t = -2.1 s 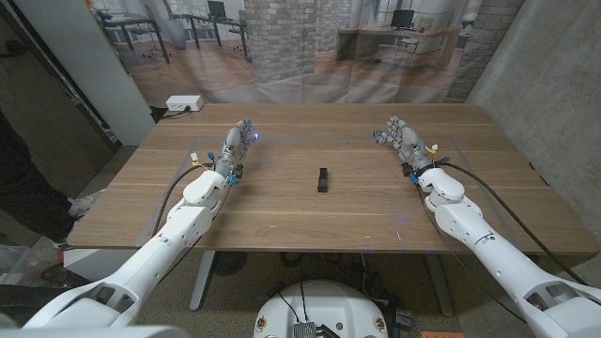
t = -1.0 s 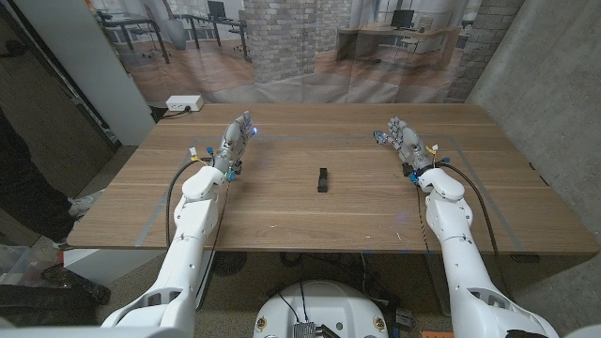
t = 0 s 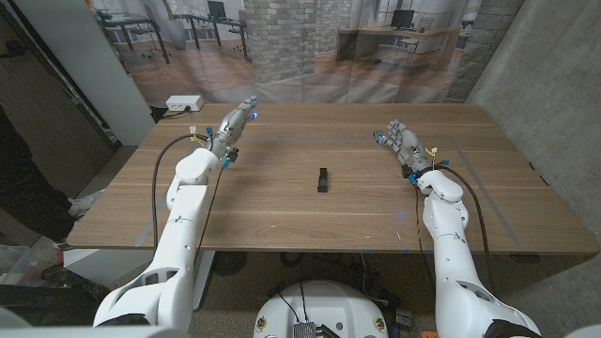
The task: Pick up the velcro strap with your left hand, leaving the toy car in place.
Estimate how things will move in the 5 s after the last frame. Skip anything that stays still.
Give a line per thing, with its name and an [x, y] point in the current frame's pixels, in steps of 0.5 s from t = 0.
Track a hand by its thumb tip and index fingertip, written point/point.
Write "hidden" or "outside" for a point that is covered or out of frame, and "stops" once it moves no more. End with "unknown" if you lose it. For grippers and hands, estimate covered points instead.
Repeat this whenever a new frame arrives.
left robot hand: [255, 115]/[254, 98] [257, 110]/[260, 93] [266, 104]/[270, 88] [275, 98]/[280, 83] [284, 92]/[290, 78] [292, 94]/[301, 78] [301, 95]/[311, 77] [308, 98]/[321, 79] [313, 101]/[330, 81] [317, 106]/[338, 86] [319, 112]/[343, 94]

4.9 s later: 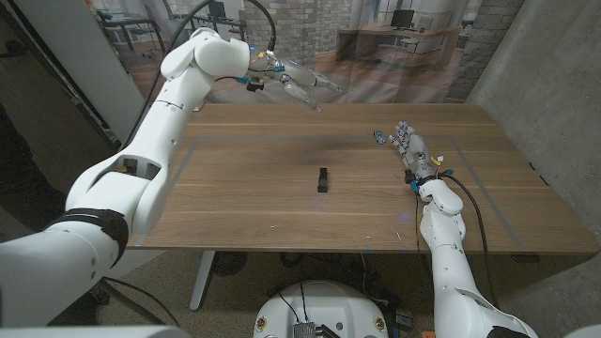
left robot hand: [319, 111]/[343, 92] [318, 118]/[346, 101] [316, 125]/[345, 111] [314, 129]/[345, 119] [314, 130]/[344, 125] [314, 133]/[344, 130] [314, 138]/[343, 135] [314, 142]/[342, 139] [313, 146]/[341, 143] [312, 150]/[340, 148] [311, 154]/[339, 152]

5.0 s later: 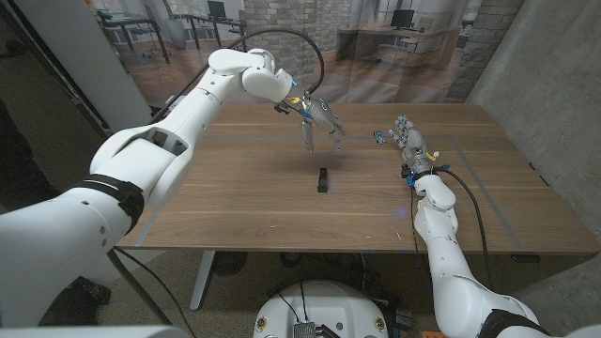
left robot hand: [311, 154]/[339, 152] [311, 158]/[338, 157] [311, 161]/[337, 161] [312, 164]/[337, 164] [312, 166]/[337, 167] [312, 170]/[336, 171] [311, 172]/[334, 173] [310, 173]/[332, 175] [309, 175]/[330, 178] stops

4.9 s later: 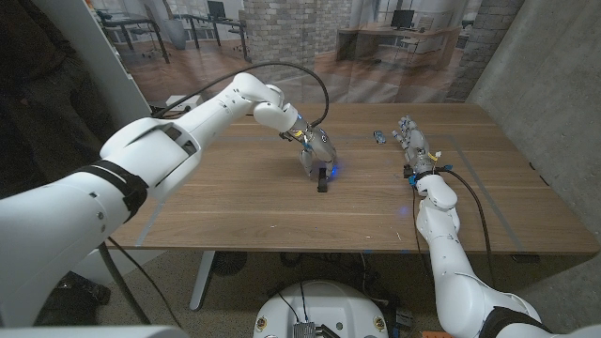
black velcro strap: [322, 180] [320, 179] [320, 177] [322, 172] [326, 166] [329, 160] [333, 155] [336, 150] [336, 145] [337, 138] [337, 132]
left robot hand: [311, 177]/[328, 178] [314, 173]/[324, 176] [316, 169]/[325, 171] [318, 165]/[328, 166] [322, 160]/[331, 159] [326, 154]/[334, 153] [329, 148]/[338, 146] [331, 144]/[340, 142] [332, 138]/[341, 136] [332, 131]/[341, 128] [332, 125]/[341, 122]

